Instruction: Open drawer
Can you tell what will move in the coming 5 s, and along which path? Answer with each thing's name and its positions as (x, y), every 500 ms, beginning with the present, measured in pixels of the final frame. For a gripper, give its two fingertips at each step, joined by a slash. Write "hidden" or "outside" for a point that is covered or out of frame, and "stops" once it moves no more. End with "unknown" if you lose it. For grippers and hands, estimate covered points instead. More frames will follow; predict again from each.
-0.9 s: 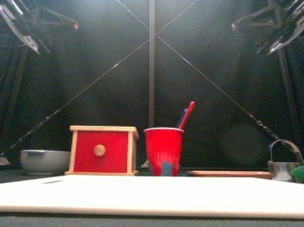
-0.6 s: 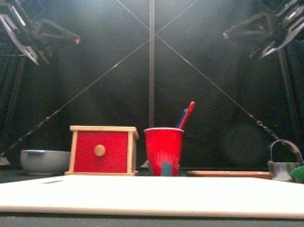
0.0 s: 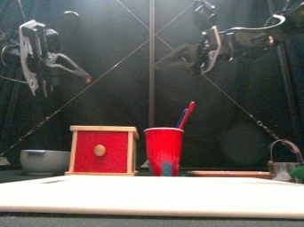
robot's left gripper: (87, 75)/(87, 75) (85, 102)/(85, 102) (90, 131)/(90, 131) (93, 142)/(93, 142) (90, 153)/(100, 142) (89, 156)/(108, 136) (98, 157)/(117, 138) (99, 156)/(114, 142) (99, 158)/(114, 144) (93, 161)/(109, 145) (93, 160)/(110, 142)
robot's right gripper: (161, 63)/(161, 63) (119, 93)/(119, 93) (108, 112)/(108, 113) (102, 124)/(102, 124) (100, 127)/(101, 127) (99, 128)/(100, 128) stops

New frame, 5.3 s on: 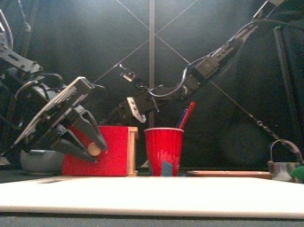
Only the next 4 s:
robot's left gripper: (91, 162)/(108, 144) (90, 162)/(108, 143) (91, 162)/(109, 142) (86, 162)/(105, 141) (63, 143)/(77, 123) (56, 143)/(68, 123) (79, 78)/(76, 58) (76, 65)/(70, 50) (78, 67)/(72, 54)
robot's right gripper: (97, 128)/(98, 128) (97, 127)/(97, 127) (97, 128)/(97, 128) (96, 127)/(96, 127) (94, 126)/(94, 126) (92, 124)/(93, 124) (97, 86)/(98, 86) (153, 62)/(153, 63) (179, 64)/(179, 64)

